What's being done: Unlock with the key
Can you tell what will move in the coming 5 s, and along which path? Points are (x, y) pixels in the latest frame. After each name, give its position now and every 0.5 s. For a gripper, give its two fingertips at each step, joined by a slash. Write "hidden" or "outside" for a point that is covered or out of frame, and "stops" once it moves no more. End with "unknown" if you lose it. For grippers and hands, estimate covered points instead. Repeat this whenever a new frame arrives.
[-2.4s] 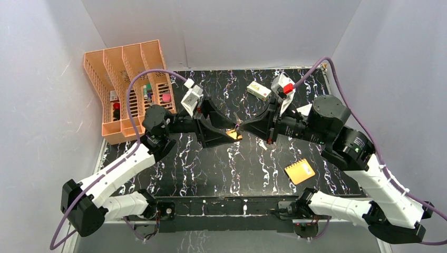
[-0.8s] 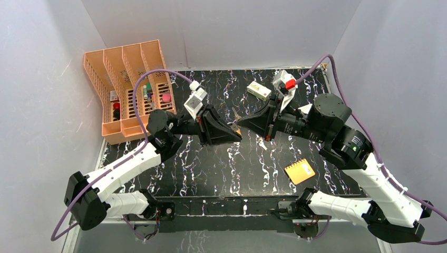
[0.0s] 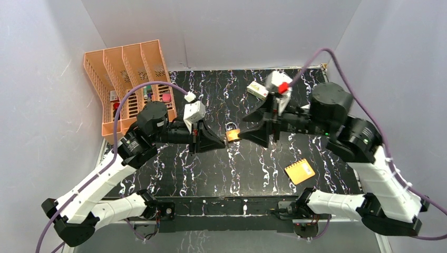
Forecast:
small keys on a ring: (227, 145) (219, 148) (218, 148) (217, 149) (217, 149) (217, 149) (217, 150) (231, 142) (243, 133) (244, 121) (241, 111)
robot's left gripper: (226, 145)/(226, 146) (218, 153)/(218, 154) (217, 153)/(217, 154) (217, 152)/(217, 153) (217, 152)/(217, 153) (217, 152)/(217, 153) (216, 150)/(216, 152) (191, 129)/(206, 148) (200, 126)/(217, 129) (183, 108)/(198, 107) (184, 108)/(199, 103)
robot's right gripper: (235, 133)/(240, 119) (220, 144)/(222, 131) (213, 146)/(214, 136) (213, 144)/(213, 144) (214, 147)/(214, 143) (215, 147)/(215, 145) (214, 146)/(214, 146) (233, 135)/(233, 135) (243, 130)/(243, 130) (248, 116)/(248, 116) (232, 119)/(232, 119)

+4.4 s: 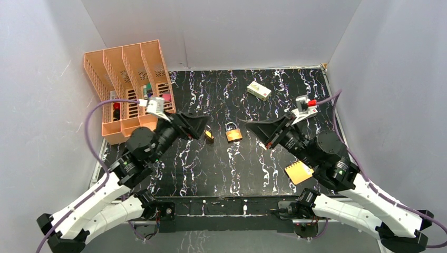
small keys on a ring: (245, 123) (242, 114) (239, 104) (242, 103) (246, 108) (260, 119) (259, 118) (257, 118) (261, 118) stops
robot's left gripper: (193, 113)/(209, 115) (183, 107)/(199, 104) (183, 105)/(196, 100) (180, 109)/(194, 102) (181, 109)/(195, 101) (190, 129)/(210, 125) (197, 134)/(217, 130) (195, 121)/(215, 126) (198, 121)/(206, 134) (204, 121)/(208, 133) (208, 123)/(211, 132)
robot's right gripper: (246, 122)/(246, 122) (243, 114)/(243, 114) (229, 115)/(229, 115) (239, 100)/(239, 100) (244, 101)/(244, 101) (252, 114)/(252, 114) (264, 115)/(264, 115) (260, 117)/(260, 117) (258, 118)/(258, 118) (265, 118)/(265, 118) (265, 116)/(265, 116)

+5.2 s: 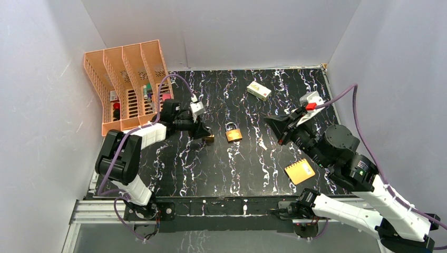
long-shackle brass padlock: (208, 136) (208, 135) (208, 135) (209, 134) (209, 132) (192, 100) (179, 106) (169, 106) (172, 103) (176, 105) (178, 107)
small keys on a ring: (263, 118) (263, 118) (263, 118) (263, 118) (260, 118) (231, 128) (224, 132) (218, 130) (210, 119) (204, 116) (201, 113)
robot's left gripper: (209, 130)/(211, 134) (207, 129)/(212, 140) (208, 133)/(213, 142) (210, 135)/(212, 139) (210, 134)/(211, 136) (194, 97)/(196, 98) (180, 109)/(179, 108) (175, 99)/(172, 97) (182, 98)/(179, 97) (187, 102)/(184, 100) (187, 102)/(185, 101)
robot's right gripper: (264, 116)/(264, 116) (264, 116)/(264, 116) (264, 117)/(264, 117) (263, 117)/(263, 117) (261, 117)/(261, 117) (227, 126)/(227, 126) (219, 133)/(219, 133) (214, 120)/(214, 120) (208, 114)/(208, 114) (202, 111)/(202, 111) (201, 110)/(201, 110)

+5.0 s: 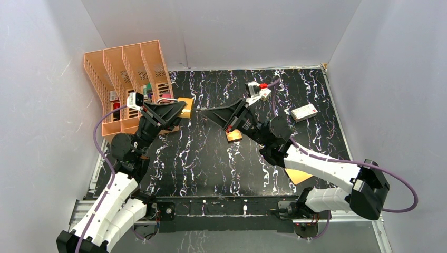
long-shackle brass padlock: (178, 107) (178, 107) (178, 107) (179, 105) (180, 103) (182, 100) (185, 105) (189, 111) (192, 117) (193, 116) (191, 112)
small keys on a ring: (200, 113) (202, 112) (201, 112) (200, 111) (200, 109) (199, 106) (202, 111) (206, 119) (208, 129) (206, 133) (202, 132)
robot's left gripper: (187, 102)/(185, 101) (187, 102)/(185, 101) (187, 102)/(184, 100) (187, 100)/(186, 99) (191, 97)/(189, 96) (193, 96)/(191, 95) (196, 104)/(195, 103) (199, 112)/(198, 111) (201, 116)/(200, 116) (202, 116)/(201, 117) (203, 111)/(202, 111)
robot's right gripper: (201, 110)/(201, 110) (201, 109)/(201, 109) (201, 109)/(201, 109) (200, 107)/(200, 107) (198, 104)/(198, 104) (198, 103)/(198, 103) (204, 124)/(208, 121) (212, 123)/(215, 119) (207, 129)/(210, 126) (204, 127)/(205, 127) (201, 127)/(201, 127)

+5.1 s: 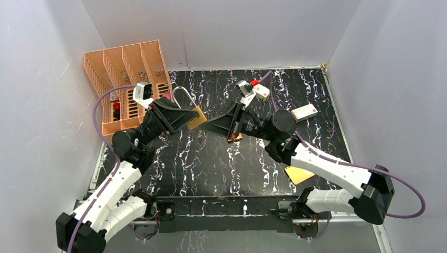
long-shackle brass padlock: (191, 111) (185, 108) (182, 111) (185, 110) (187, 109) (187, 108) (189, 105) (192, 102) (190, 97) (187, 93) (188, 90)
small keys on a ring: (201, 131) (197, 132) (199, 133) (200, 127) (200, 126) (199, 125) (201, 122) (203, 120) (200, 118) (196, 115) (196, 119)
robot's left gripper: (200, 109)/(198, 110) (194, 106)/(191, 108) (191, 105)/(188, 108) (193, 106)/(191, 108) (195, 105)/(194, 106) (196, 102)/(194, 104) (200, 102)/(194, 106) (202, 105)/(196, 108) (202, 103)/(201, 103) (198, 90)/(196, 92) (198, 93)/(196, 96)
robot's right gripper: (199, 126)/(199, 126) (194, 124)/(194, 124) (192, 125)/(192, 125) (194, 131)/(194, 127) (197, 126)/(197, 125) (197, 122)/(197, 122) (198, 123)/(198, 123) (200, 118)/(200, 118) (200, 118)/(200, 118) (195, 107)/(195, 107) (194, 115)/(192, 113)

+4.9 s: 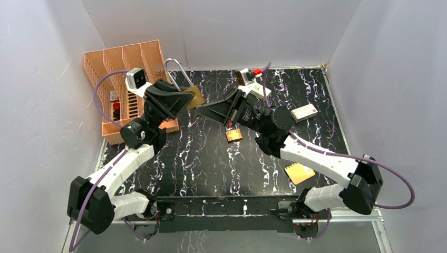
long-shackle brass padlock: (187, 88) (191, 99) (202, 114) (205, 119) (205, 120) (202, 121) (198, 123) (198, 124) (200, 123) (202, 122) (205, 118)
small keys on a ring: (194, 119) (206, 123) (206, 135) (205, 139) (205, 140) (204, 145) (200, 146) (200, 145) (202, 146) (203, 144) (203, 141)
robot's left gripper: (198, 91)/(195, 93) (201, 102)/(200, 105) (210, 120)/(210, 122) (210, 124)/(211, 126) (211, 124)/(212, 126) (207, 125)/(208, 128) (202, 127)/(203, 130) (204, 128)/(205, 130) (206, 127)/(206, 130) (207, 123)/(208, 125) (211, 122)/(213, 128)
robot's right gripper: (194, 110)/(194, 110) (206, 133)/(204, 121) (205, 106)/(217, 88) (184, 107)/(199, 93) (188, 112)/(203, 98) (211, 131)/(223, 115) (231, 83)/(255, 74) (208, 91)/(226, 74) (193, 112)/(198, 106) (202, 105)/(202, 105) (206, 101)/(207, 100)

